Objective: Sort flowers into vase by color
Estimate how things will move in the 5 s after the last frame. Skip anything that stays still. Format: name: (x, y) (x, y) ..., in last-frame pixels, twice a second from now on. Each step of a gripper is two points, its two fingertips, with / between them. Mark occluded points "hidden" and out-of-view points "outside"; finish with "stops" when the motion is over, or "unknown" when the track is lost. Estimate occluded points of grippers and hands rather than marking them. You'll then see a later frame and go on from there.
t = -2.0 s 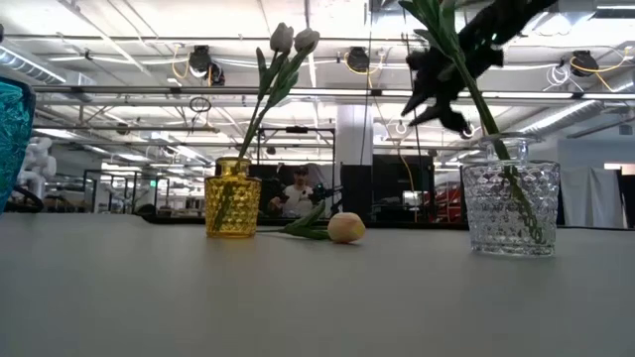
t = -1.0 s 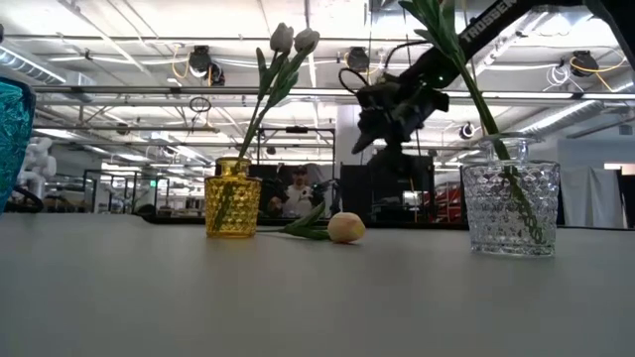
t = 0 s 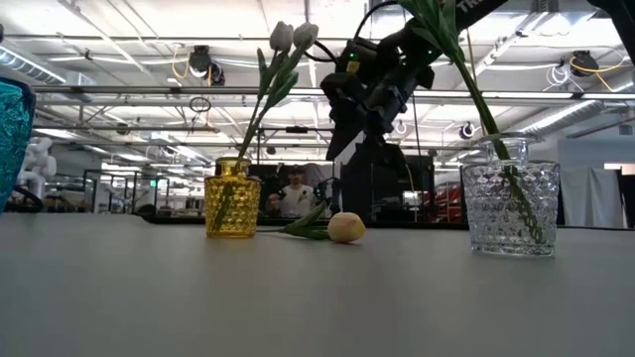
robot's right gripper: (327, 158)/(340, 174) (328, 162)/(342, 177) (364, 181)/(378, 191) (385, 205)/(400, 214) (395, 211)/(410, 221) (386, 207)/(402, 219) (394, 207)/(407, 220) (363, 200)/(377, 214) (367, 204)/(382, 217) (364, 206)/(380, 217) (365, 199)/(380, 210)

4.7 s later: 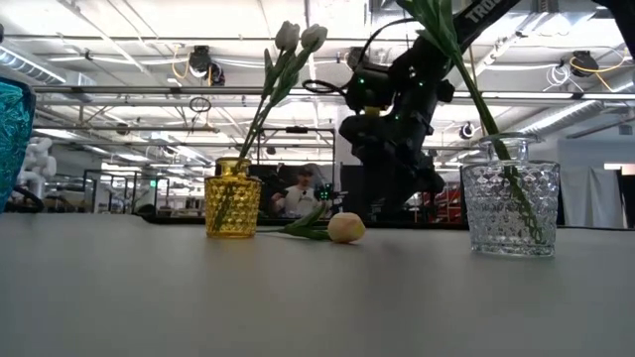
robot's left gripper: outside outside (157, 2)/outside (163, 58)/(156, 55) (185, 101)/(175, 98) (216, 132)/(207, 130) (223, 161)/(214, 158) (229, 183)/(220, 180) (222, 207)/(214, 204) (229, 213)/(218, 211) (226, 219)/(214, 217)
robot's right gripper: (363, 205)/(380, 216) (366, 178)/(380, 190) (378, 85)/(389, 103) (399, 20)/(406, 43) outside/(403, 19) outside outside outside outside stops

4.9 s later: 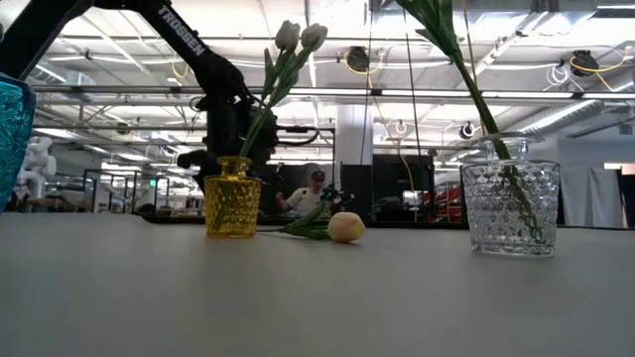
peach tulip: (321, 226) (321, 226) (321, 226) (321, 226) (321, 226) (321, 226) (321, 226) (351, 225) (347, 224) (363, 219) (375, 190)
robot's left gripper: (227, 217)/(216, 215) (227, 224)/(216, 222) (234, 223)/(222, 222) (235, 227)/(223, 225) (228, 232)/(216, 230) (231, 233)/(219, 233) (230, 233)/(225, 233) (227, 233)/(227, 233) (229, 225)/(229, 225) (247, 209)/(247, 209) (265, 190)/(265, 190)

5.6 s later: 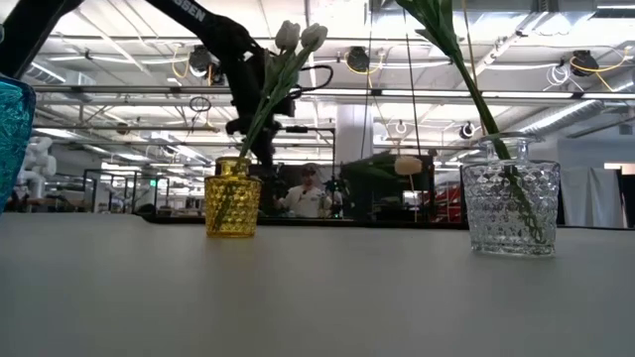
peach tulip: (367, 168) (345, 130) (328, 77) (314, 15) hidden hidden hidden hidden hidden hidden hidden
robot's left gripper: (268, 168)/(268, 168) (250, 142)/(250, 142) (242, 106)/(242, 106) (235, 60)/(235, 60) (218, 9)/(218, 9) outside outside outside outside outside outside

